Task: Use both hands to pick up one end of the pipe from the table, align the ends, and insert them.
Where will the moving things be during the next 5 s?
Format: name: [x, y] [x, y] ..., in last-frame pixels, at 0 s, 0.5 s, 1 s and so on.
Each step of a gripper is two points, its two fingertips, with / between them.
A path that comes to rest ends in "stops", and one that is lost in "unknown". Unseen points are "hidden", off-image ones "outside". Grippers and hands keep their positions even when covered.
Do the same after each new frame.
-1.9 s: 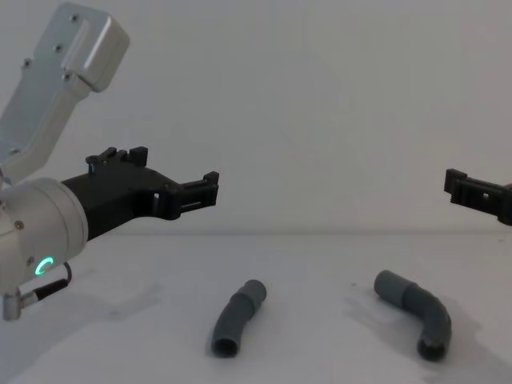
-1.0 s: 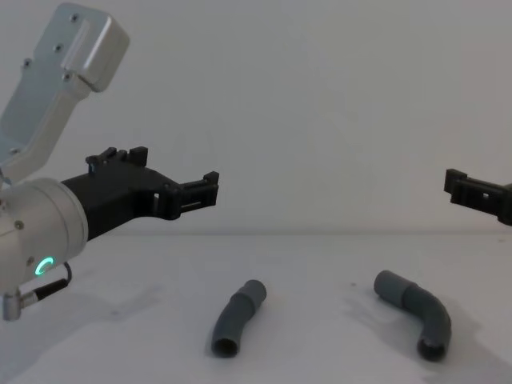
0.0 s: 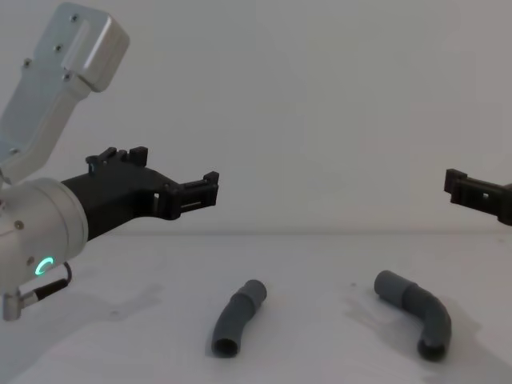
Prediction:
left gripper: [212, 186]/[139, 158] [217, 181]/[145, 155] [230, 186]/[160, 170] [247, 215]/[177, 199] [254, 249]/[185, 230] [246, 274]/[177, 256] [251, 286]/[184, 268] [255, 290]/[189, 271] [265, 297]/[198, 279] [264, 305]/[198, 286] [258, 307]/[193, 288]
right gripper: [451, 182]/[510, 169] [445, 182]/[510, 170] [423, 204]/[496, 193] [405, 230]/[477, 222] [379, 255]/[448, 243] [359, 270]/[424, 254] [359, 271]/[422, 255] [364, 272]/[427, 256] [378, 284]/[441, 269] [375, 296]/[437, 281] [374, 304]/[436, 289]

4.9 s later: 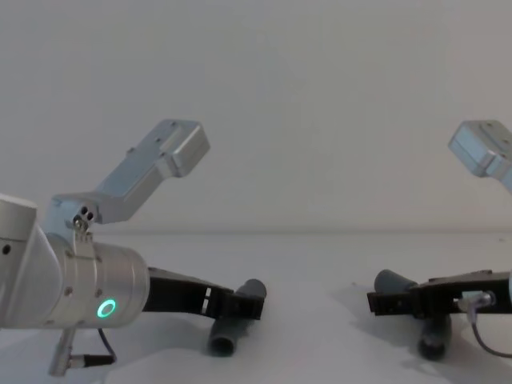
gray hose with white connector: [238, 315] [234, 314] [230, 314] [224, 311] [212, 302] [214, 280] [217, 254] [234, 208] [255, 183] [268, 170] [270, 168]
curved gray hose: [421, 310] [421, 310] [419, 311] [417, 312] [416, 312] [413, 292] [409, 268] [407, 216] [408, 170] [425, 168] [440, 182]
left gripper: [258, 307]/[194, 288] [255, 308]/[191, 289] [253, 308]/[193, 289] [250, 306]/[198, 289] [235, 302]/[217, 291] [233, 280]/[215, 268] [233, 254]/[215, 241] [249, 211]/[233, 194] [266, 187]/[255, 164] [275, 177]/[272, 148] [276, 175]/[276, 145]
right gripper: [374, 303]/[436, 288] [375, 306]/[437, 291] [386, 303]/[424, 292] [397, 301]/[414, 293] [398, 301]/[414, 293] [395, 282]/[411, 273] [391, 258]/[408, 248] [387, 206]/[403, 194] [383, 165]/[395, 147] [397, 163]/[407, 143] [412, 179]/[421, 157]

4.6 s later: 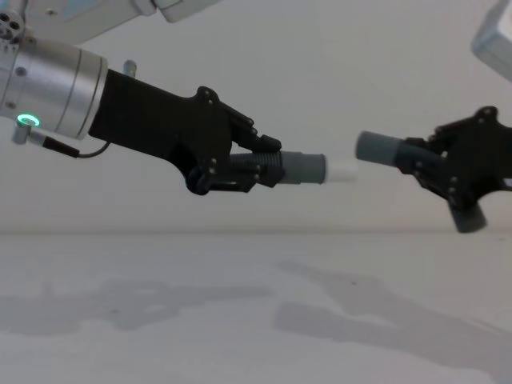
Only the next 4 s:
curved gray hose: [429, 170] [442, 186] [456, 202] [444, 213] [419, 216] [419, 215] [423, 210] [415, 205] [414, 205]
right gripper: [401, 165]/[410, 144] [414, 182]/[423, 160] [428, 199]/[436, 175] [415, 212]/[422, 186] [388, 215]/[394, 190] [389, 213]/[396, 188] [393, 208]/[400, 184] [385, 202]/[391, 178] [386, 202]/[393, 178]

